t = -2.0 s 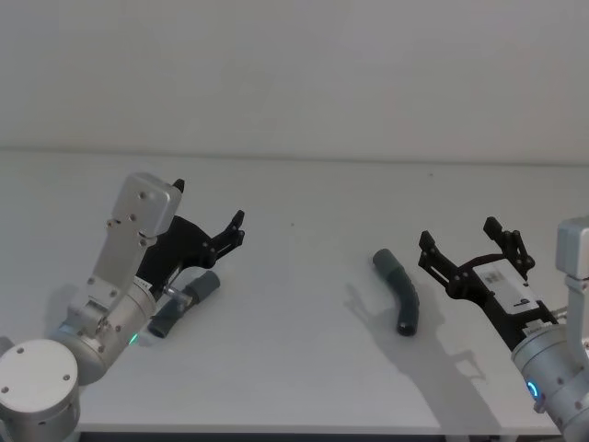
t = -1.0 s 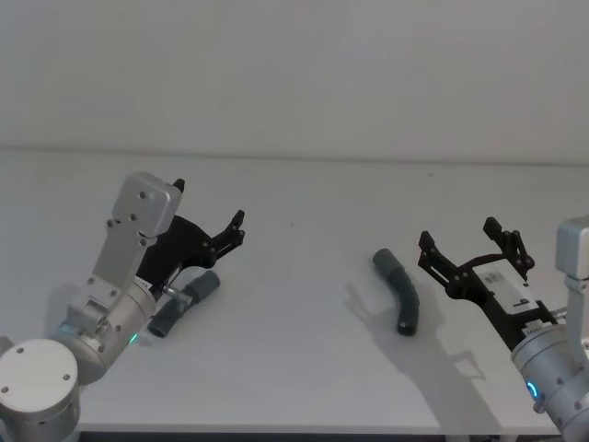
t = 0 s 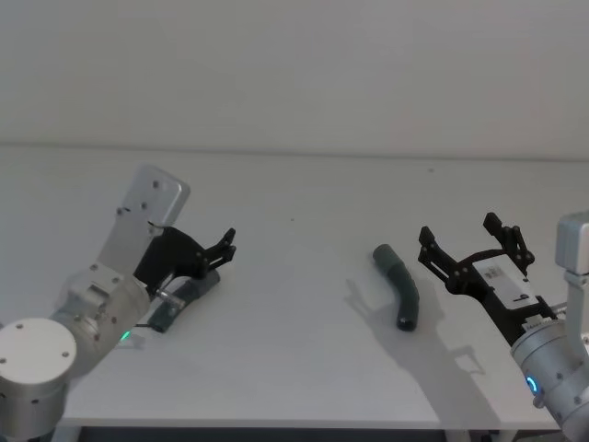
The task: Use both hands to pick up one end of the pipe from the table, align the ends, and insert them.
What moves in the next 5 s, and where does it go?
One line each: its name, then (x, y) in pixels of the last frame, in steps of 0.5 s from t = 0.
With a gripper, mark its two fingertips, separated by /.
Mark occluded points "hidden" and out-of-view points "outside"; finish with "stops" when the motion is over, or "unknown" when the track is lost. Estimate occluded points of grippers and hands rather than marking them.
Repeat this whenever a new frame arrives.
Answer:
left gripper: (172, 195)/(232, 230) (165, 199)/(219, 237) (176, 215)/(225, 252) (168, 237)/(214, 274) (169, 249)/(213, 287) (177, 255)/(219, 293) (173, 257)/(216, 293) (168, 259)/(212, 295) (167, 264)/(209, 298) (172, 271)/(205, 297) (175, 273)/(202, 293)

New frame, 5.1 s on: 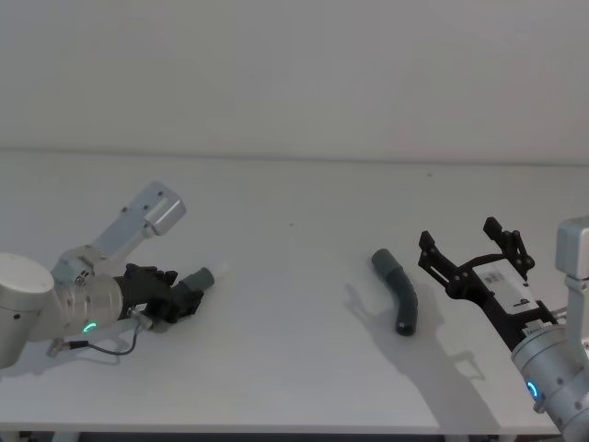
right gripper: (424, 233)/(490, 219) (421, 231)/(485, 215) (416, 233)/(475, 216) (409, 246)/(464, 230) (396, 259)/(449, 243) (382, 275)/(434, 259) (373, 286)/(424, 270) (368, 292)/(419, 277) (368, 296)/(418, 281) (371, 299)/(417, 284) (378, 299)/(409, 287)

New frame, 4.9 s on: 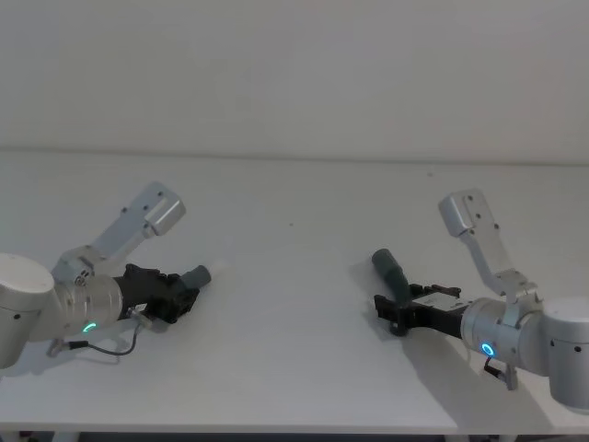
gray pipe with white connector: (182, 294) (182, 294) (184, 285) (191, 257) (202, 228) (213, 220) (221, 228) (228, 243) (232, 254) (235, 262) (238, 268)
gray curved corrugated pipe: (397, 289) (391, 296) (395, 282) (403, 254) (405, 233) (396, 240) (386, 257) (379, 272) (374, 284) (372, 289) (373, 289)
left gripper: (179, 276)/(199, 291) (179, 276)/(199, 291) (180, 268)/(200, 284) (188, 241)/(207, 258) (201, 212)/(219, 233) (214, 201)/(229, 226) (225, 209)/(237, 236) (233, 224)/(242, 252) (238, 235)/(247, 264) (242, 243)/(249, 272) (246, 249)/(252, 279)
right gripper: (376, 298)/(410, 286) (386, 299)/(402, 289) (390, 286)/(407, 276) (398, 257)/(416, 247) (401, 237)/(419, 224) (394, 245)/(409, 227) (385, 264)/(397, 243) (379, 280)/(389, 257) (374, 293)/(383, 269) (371, 298)/(380, 274) (371, 298)/(379, 274)

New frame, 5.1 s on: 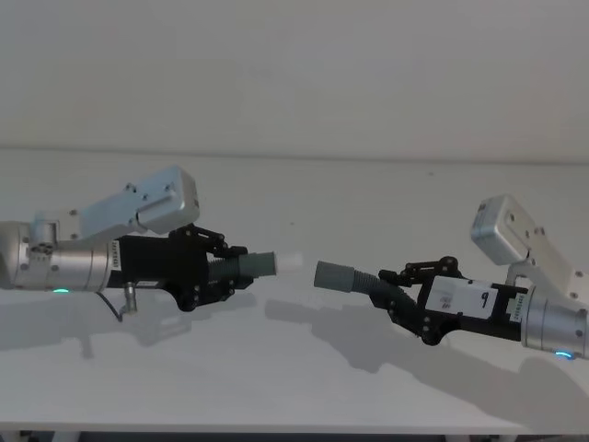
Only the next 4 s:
gray pipe with white connector: (238, 269) (243, 274) (243, 276) (242, 278) (242, 280) (242, 281) (244, 281) (244, 286) (241, 292)
gray curved corrugated pipe: (373, 289) (373, 289) (372, 290) (371, 291) (370, 292) (366, 289) (359, 288) (355, 291) (350, 291)
left gripper: (247, 250)/(253, 280) (251, 254)/(257, 284) (251, 257)/(256, 286) (251, 259)/(256, 289) (250, 262)/(256, 291) (250, 263)/(256, 293) (252, 263)/(258, 293) (253, 267)/(258, 296) (251, 273)/(256, 303)
right gripper: (371, 298)/(379, 274) (371, 298)/(379, 274) (370, 299)/(378, 275) (368, 300)/(377, 276) (367, 301)/(376, 277) (363, 298)/(372, 274) (356, 296)/(365, 273) (352, 300)/(360, 276) (348, 299)/(357, 274)

